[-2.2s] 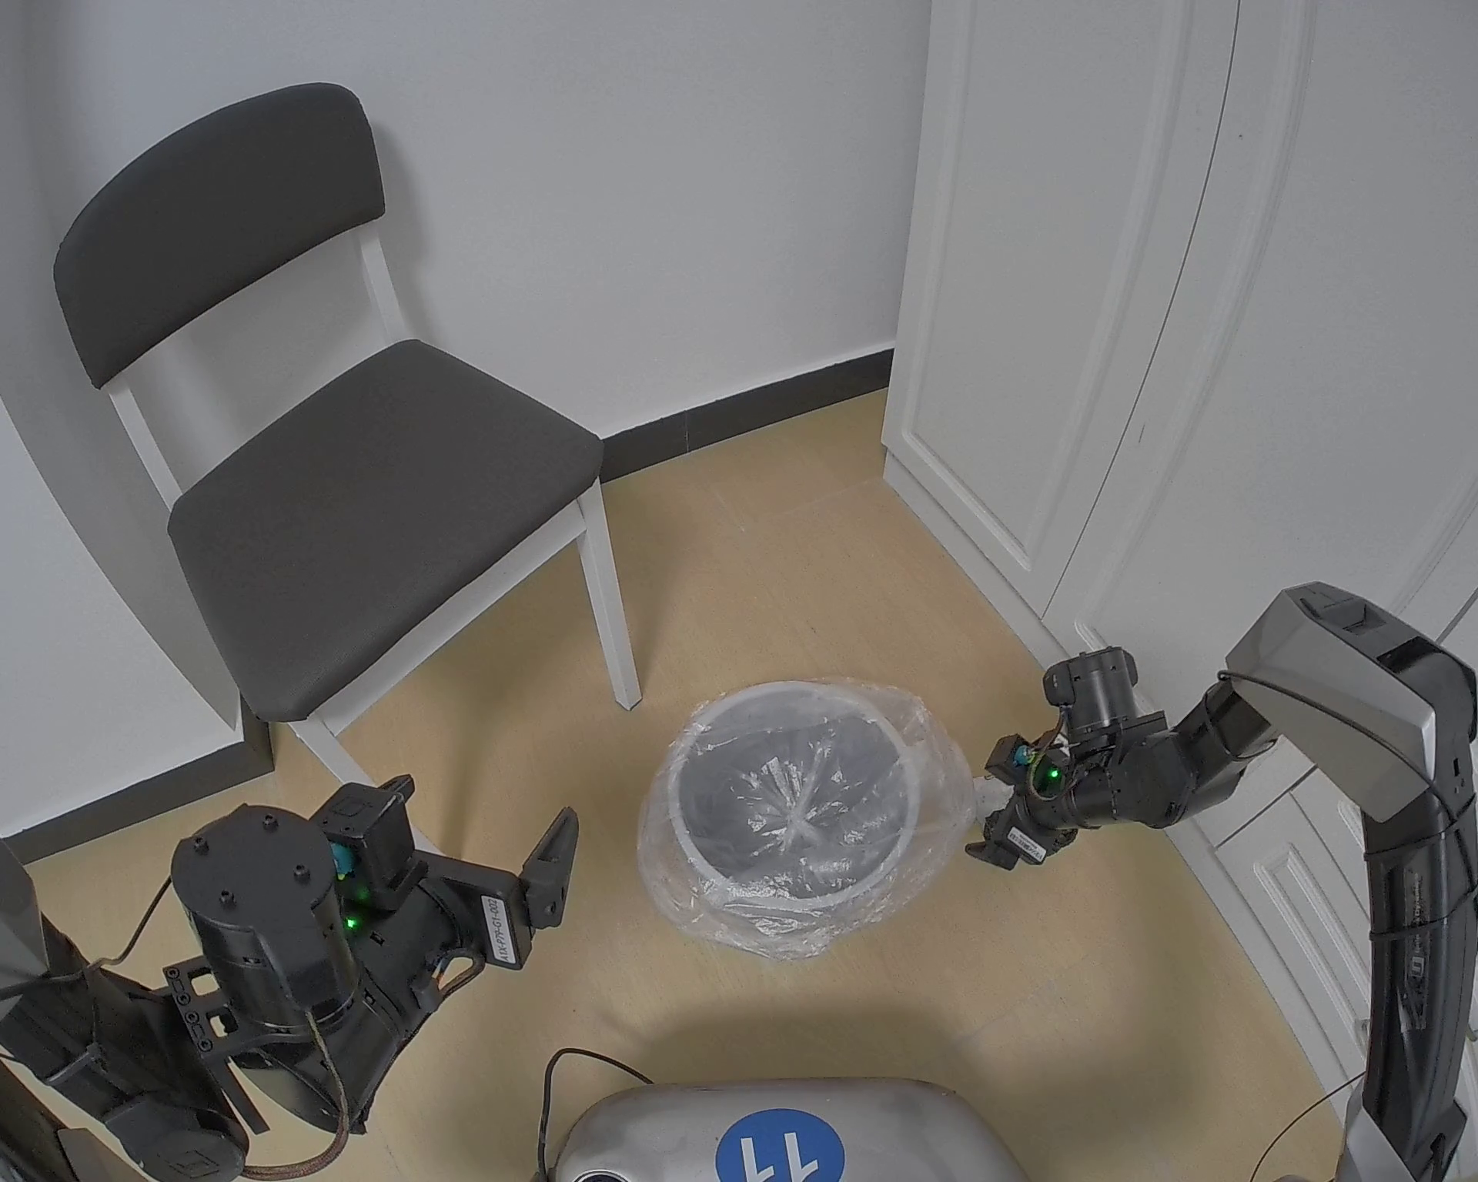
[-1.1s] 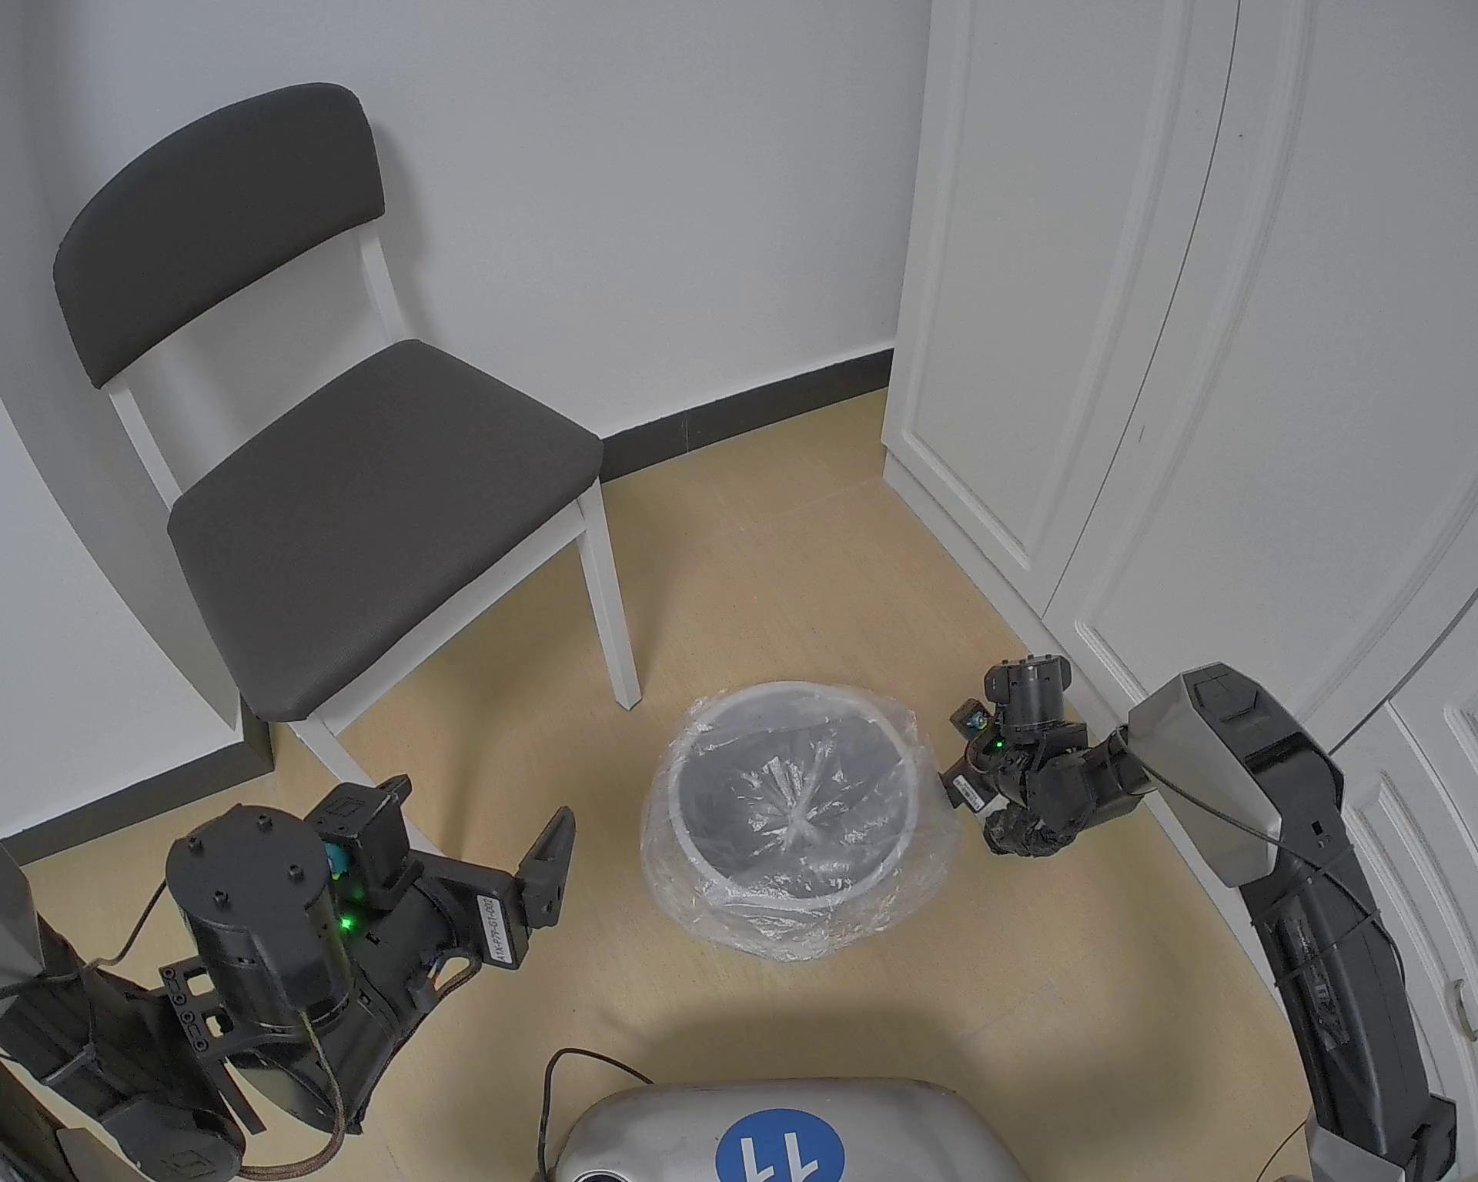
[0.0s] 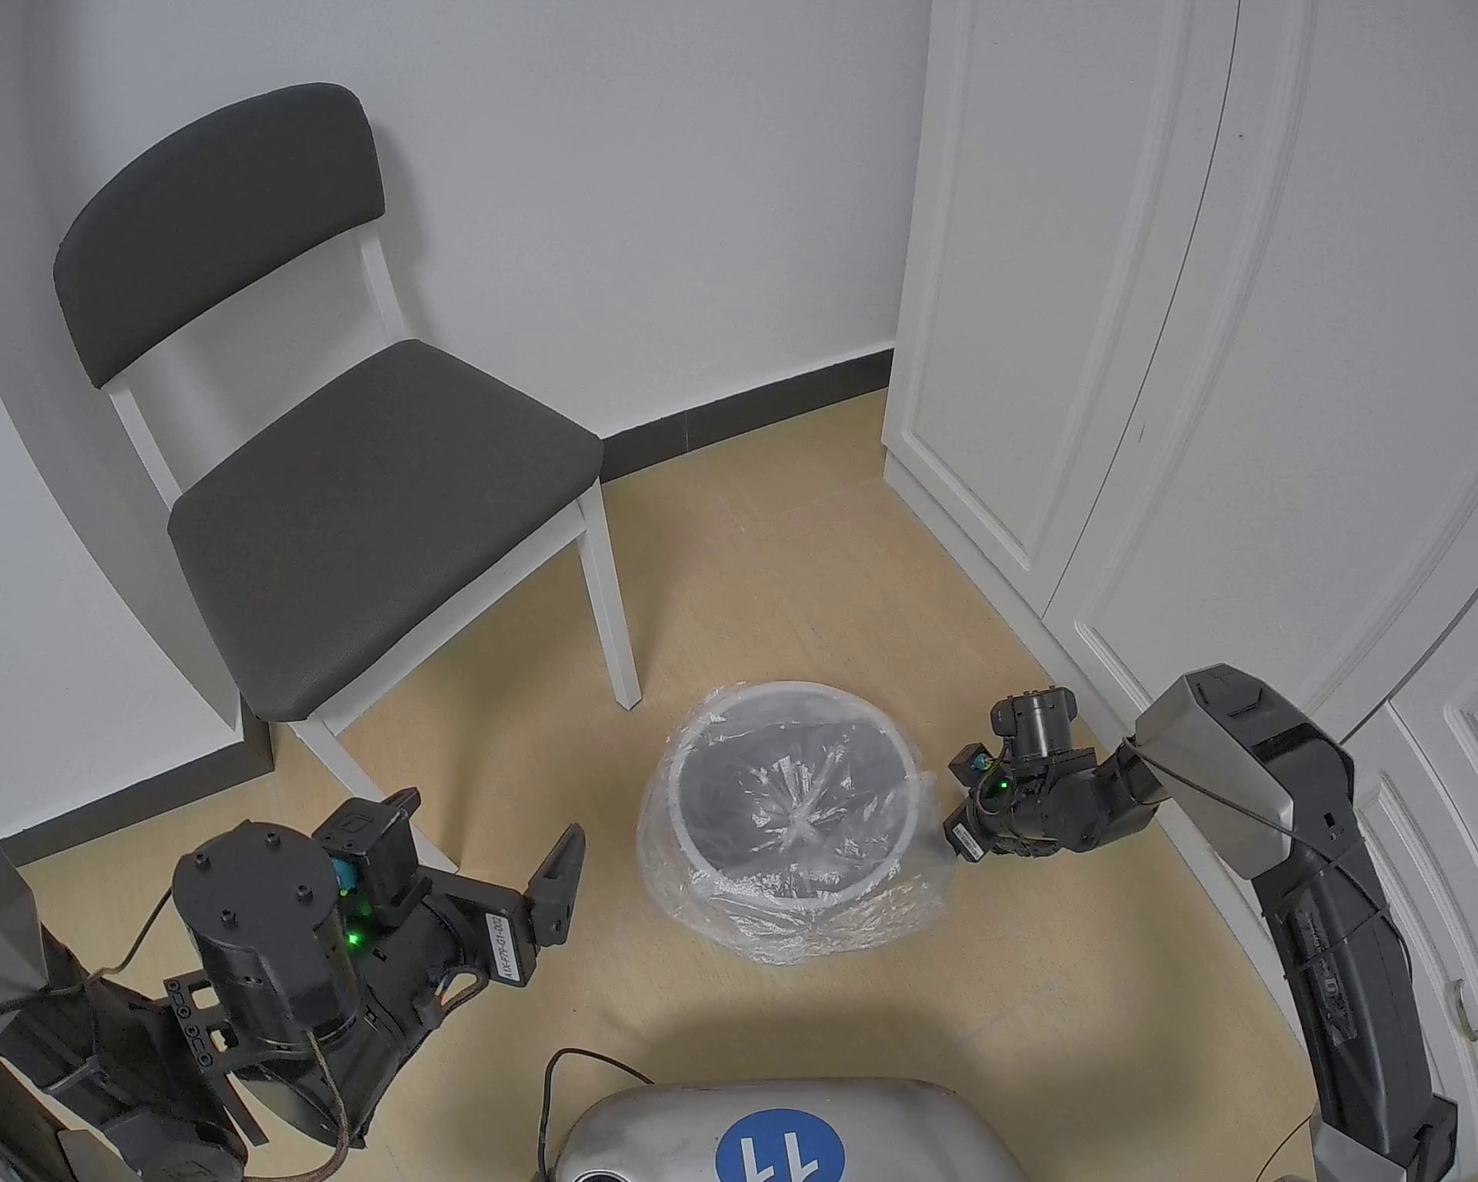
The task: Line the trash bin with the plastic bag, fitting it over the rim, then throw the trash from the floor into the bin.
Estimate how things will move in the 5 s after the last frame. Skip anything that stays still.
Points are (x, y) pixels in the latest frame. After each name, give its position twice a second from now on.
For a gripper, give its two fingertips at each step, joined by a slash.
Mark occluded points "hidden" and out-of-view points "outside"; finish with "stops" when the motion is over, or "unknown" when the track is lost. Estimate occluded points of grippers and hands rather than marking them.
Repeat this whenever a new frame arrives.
robot's left gripper: (415, 798)/(570, 831) (497, 835)/(654, 874) (616, 791)/(752, 841) (674, 736)/(787, 783) (679, 740)/(774, 789) (665, 772)/(751, 822) (670, 835)/(755, 893) (694, 817)/(790, 875) (697, 774)/(782, 832) (755, 800)/(839, 858) (750, 857)/(835, 918)
robot's right gripper: (926, 835)/(984, 774) (965, 810)/(1036, 762) (1008, 774)/(1087, 743) (1066, 720)/(1142, 696) (1069, 706)/(1137, 679) (1072, 713)/(1138, 688) (1071, 717)/(1137, 691) (1071, 721)/(1137, 695) stops

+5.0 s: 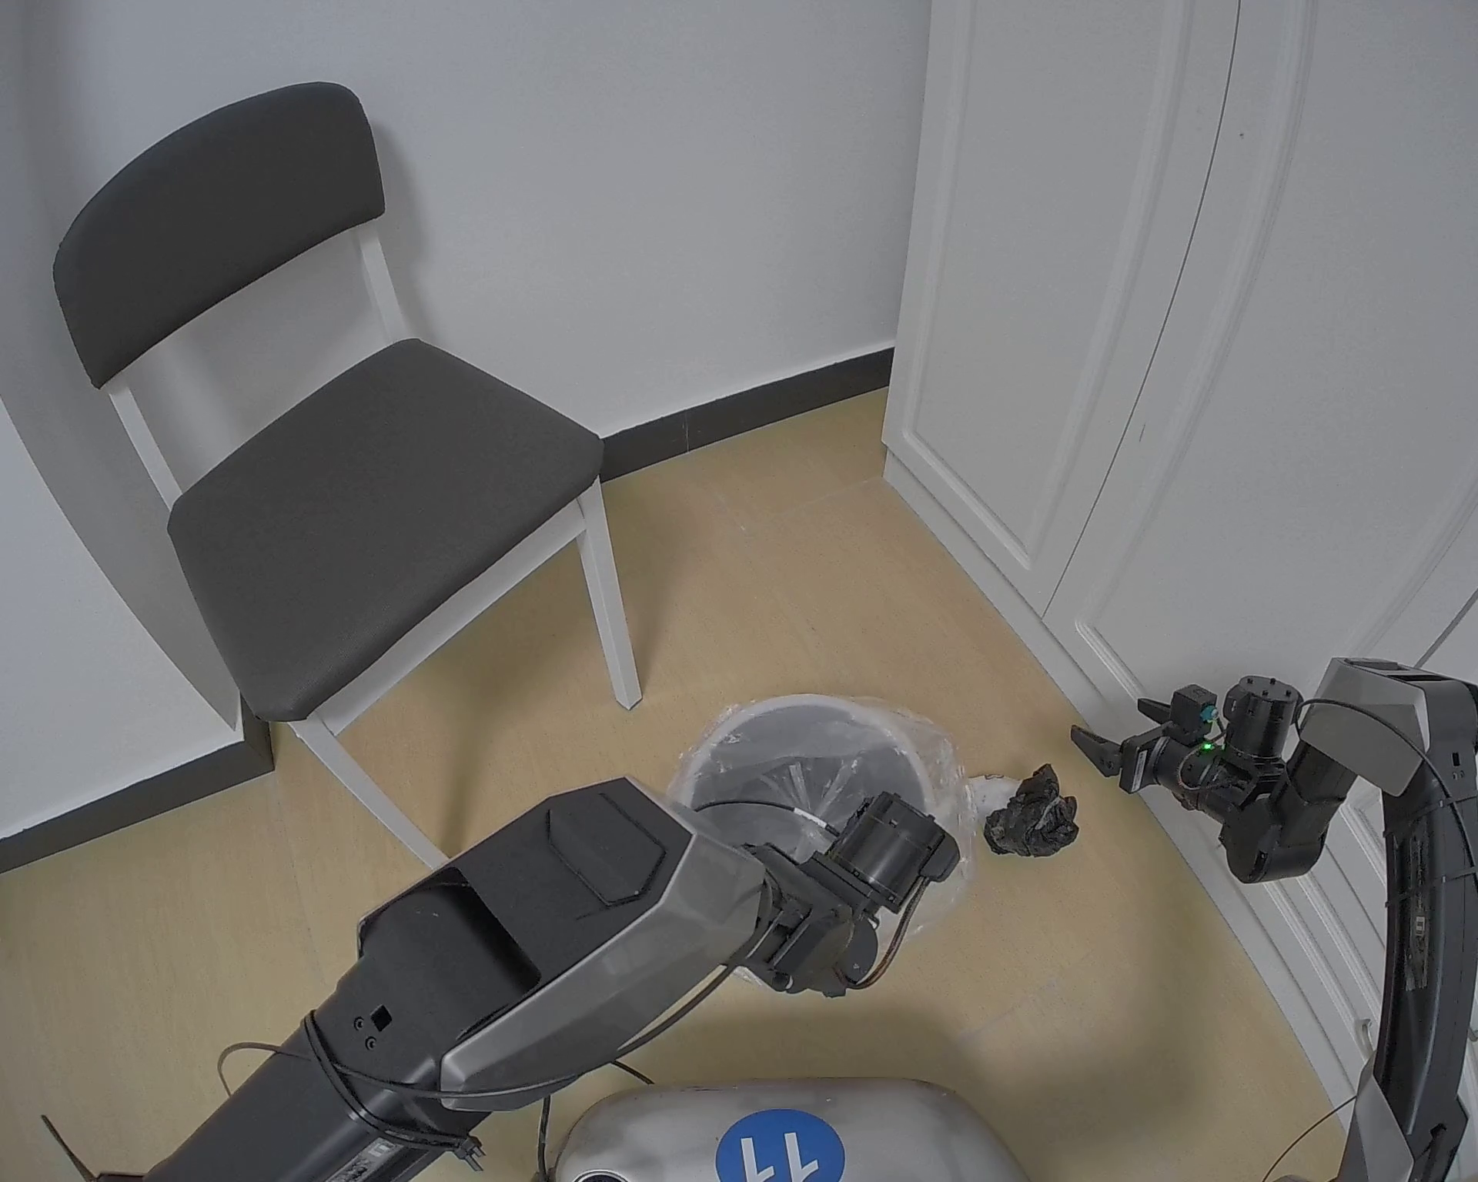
gray trash bin with white rim: (811, 813) (831, 807) stops
clear plastic bag: (815, 831) (835, 826) (841, 822) stops
robot's left gripper: (750, 857)/(835, 918) (685, 849)/(779, 904) (720, 758)/(816, 811) (734, 774)/(815, 834) (734, 820)/(822, 879) (718, 803)/(828, 844) (571, 821)/(708, 856) (337, 778)/(489, 791) (279, 781)/(421, 788) (278, 783)/(420, 791) (286, 791)/(428, 802)
robot's right gripper: (1077, 731)/(1140, 705) (1075, 739)/(1137, 714) (1073, 744)/(1135, 719) (1073, 743)/(1136, 717) (1039, 724)/(1105, 701) (960, 724)/(1044, 701) (911, 744)/(995, 701) (904, 767)/(983, 713) (907, 768)/(984, 715) (948, 737)/(1027, 702) (949, 727)/(1027, 709)

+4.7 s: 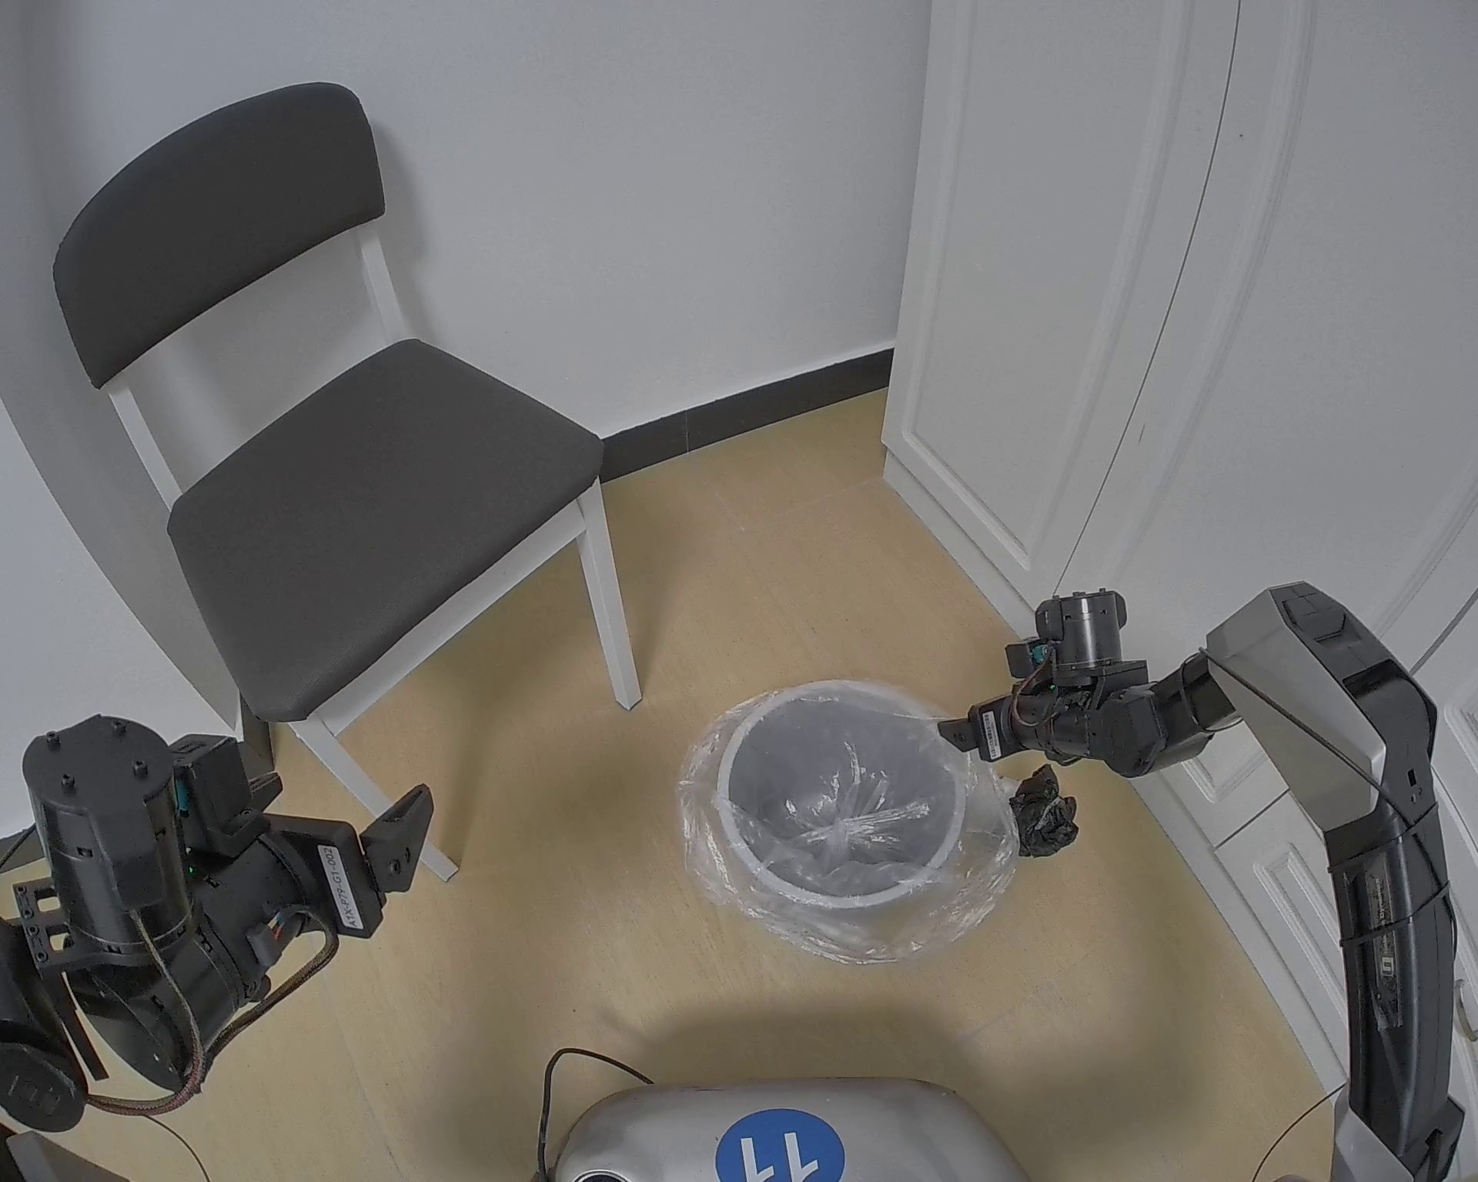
robot's left gripper: (279, 785)/(421, 793) (286, 793)/(427, 804) (283, 794)/(424, 805) (289, 801)/(429, 812) (287, 800)/(427, 811) (290, 804)/(430, 816) (311, 822)/(450, 838) (314, 826)/(453, 842) (304, 818)/(442, 833) (299, 814)/(437, 826) (291, 808)/(428, 819)
robot's right gripper: (945, 726)/(1025, 697) (957, 729)/(1034, 715) (960, 734)/(1036, 721) (962, 742)/(1037, 729) (968, 706)/(1046, 692) (966, 712)/(1044, 699) (949, 729)/(1022, 721) (961, 732)/(1034, 728) (985, 684)/(1058, 689) (967, 724)/(1039, 726) (966, 755)/(1037, 756)

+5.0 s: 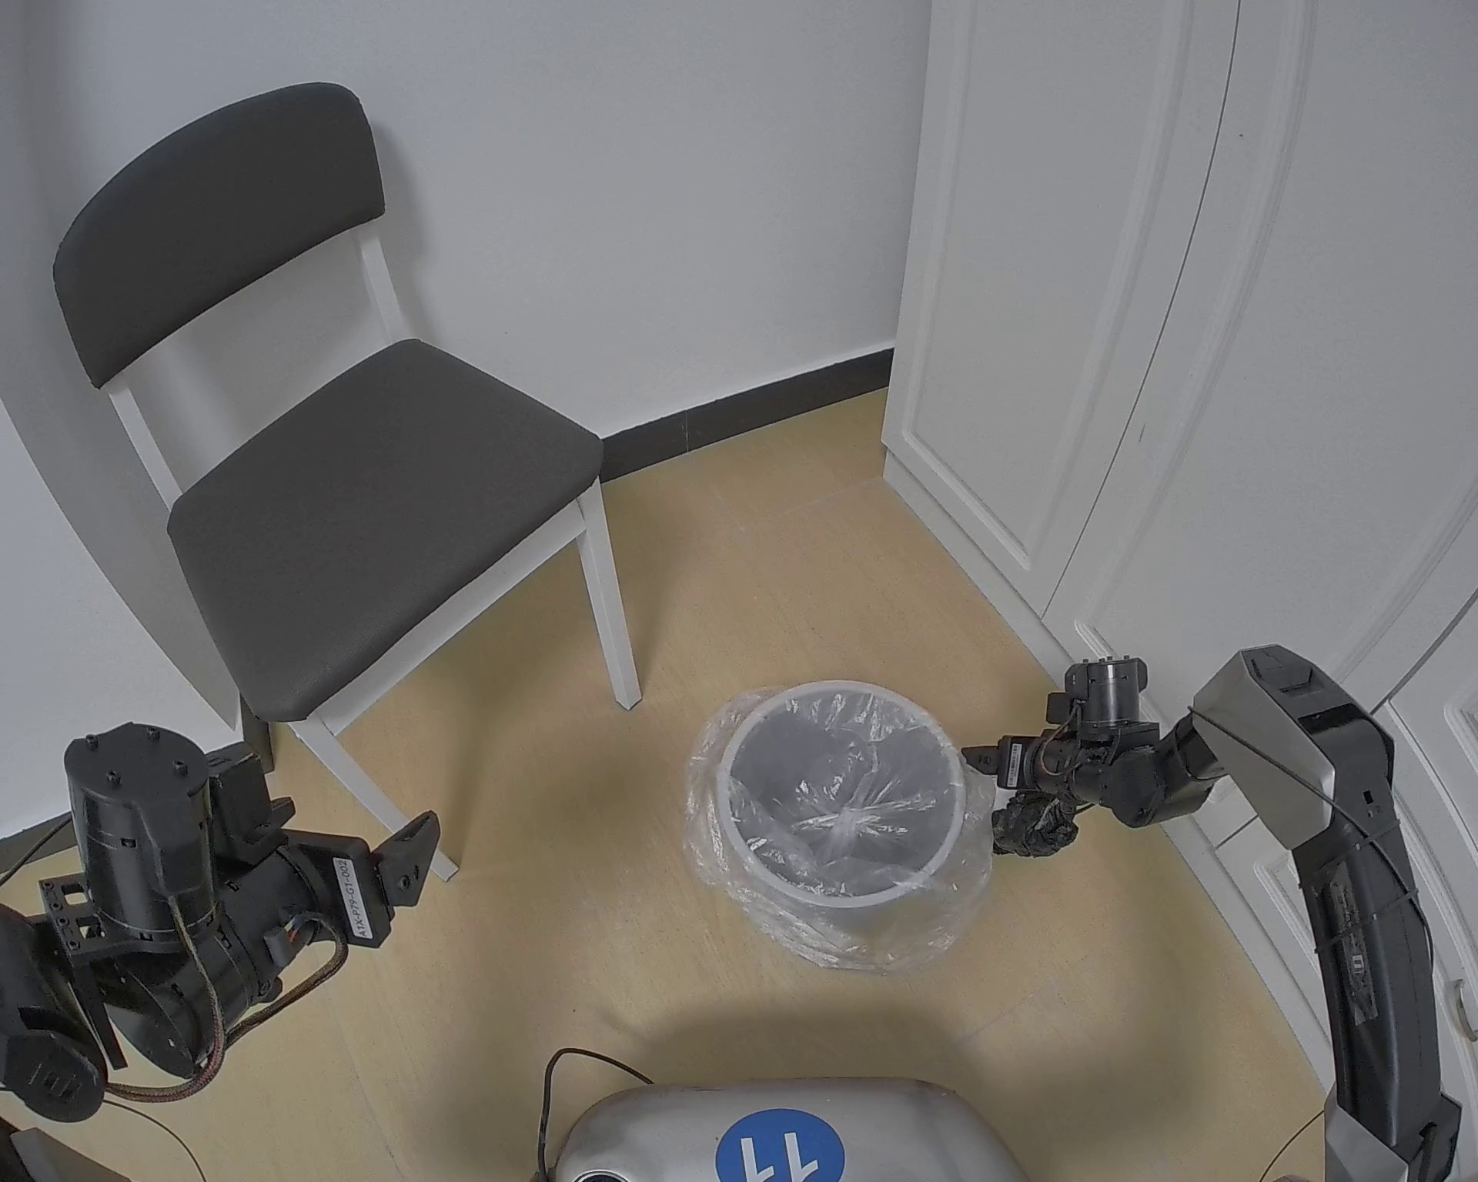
crumpled black and white wrapper: (1021, 810) (1021, 810) (1021, 810) (1021, 810) (1021, 810) (1021, 815) (1019, 813) (1026, 759) (1056, 708) (1061, 602) (942, 652)
robot's left gripper: (291, 808)/(428, 819) (274, 797)/(408, 803) (276, 805)/(409, 812) (278, 805)/(411, 811) (279, 809)/(412, 816) (284, 814)/(417, 820) (285, 816)/(417, 822) (272, 803)/(405, 808) (183, 719)/(312, 723) (129, 677)/(249, 672) (120, 677)/(238, 672)
robot's right gripper: (966, 755)/(1037, 756) (1031, 719)/(1095, 739) (1058, 743)/(1117, 770) (999, 766)/(1066, 779) (996, 792)/(1064, 799) (999, 805)/(1069, 806) (1029, 803)/(1038, 803) (1038, 744)/(1042, 744) (1076, 705)/(1080, 706) (1094, 574)/(1099, 574) (953, 676)/(959, 674)

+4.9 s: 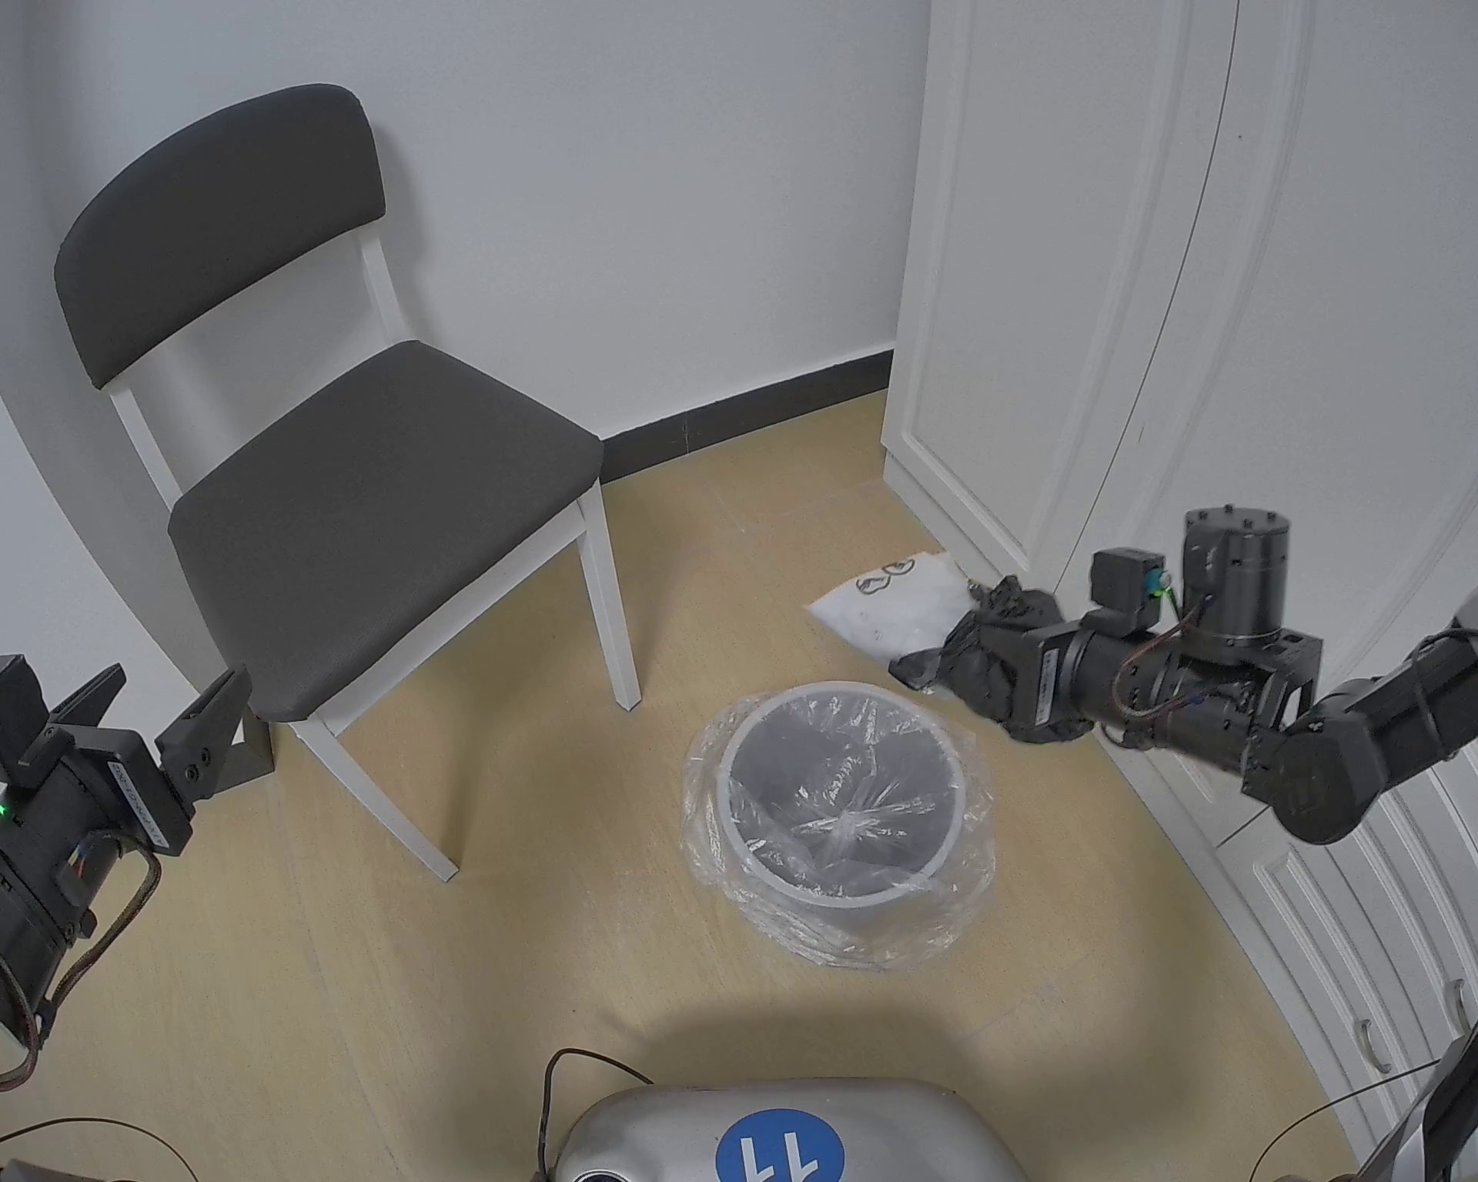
crumpled black and white wrapper: (954, 637) (897, 712) (850, 777) (837, 803) (814, 822) (793, 833) (813, 808) (868, 759) (852, 788) (837, 818) (799, 812)
robot's left gripper: (120, 676)/(238, 671) (120, 679)/(238, 676) (121, 681)/(239, 677) (122, 684)/(241, 682) (122, 685)/(240, 683) (123, 687)/(241, 685) (123, 686)/(241, 684) (126, 693)/(244, 693) stops
robot's right gripper: (985, 633)/(991, 632) (905, 764)/(911, 762) (882, 769)/(888, 768) (859, 804)/(865, 803) (812, 824)/(818, 823) (788, 852)/(795, 850) (827, 802)/(834, 800) (893, 764)/(899, 761) (845, 865)/(852, 862) (850, 853)/(857, 849) (841, 771)/(848, 768)

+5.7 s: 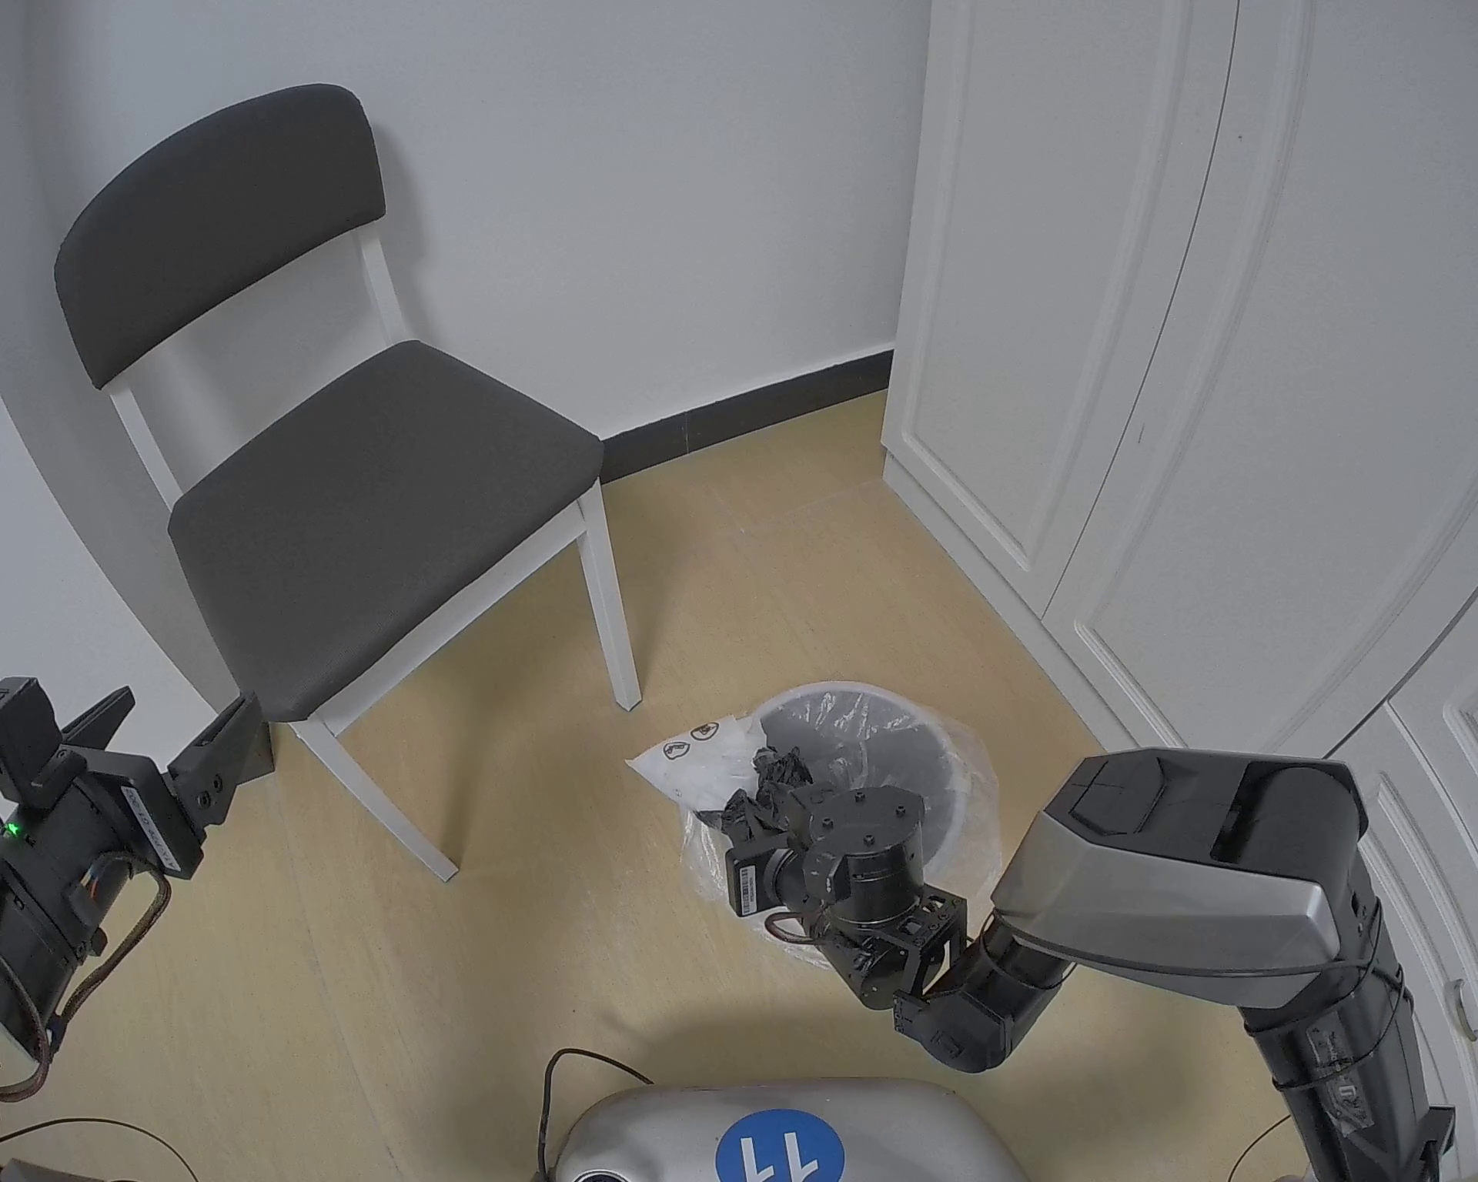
crumpled black and white wrapper: (739, 790) (793, 787) (836, 794) (831, 814) (823, 801) stops
robot's left gripper: (129, 697)/(249, 699) (128, 696)/(248, 697) (130, 699)/(249, 700) (133, 702)/(253, 705) (135, 706)/(255, 709) (136, 708)/(256, 712) (143, 709)/(263, 716) (143, 711)/(264, 718) stops
robot's right gripper: (753, 805)/(760, 803) (816, 783)/(823, 781) (854, 793)/(861, 791) (843, 832)/(849, 832) (845, 796)/(850, 797) (840, 784)/(845, 786) (844, 776)/(850, 778) (850, 780)/(856, 782) (852, 783)/(858, 785) (849, 784)/(855, 786) (838, 772)/(864, 784)

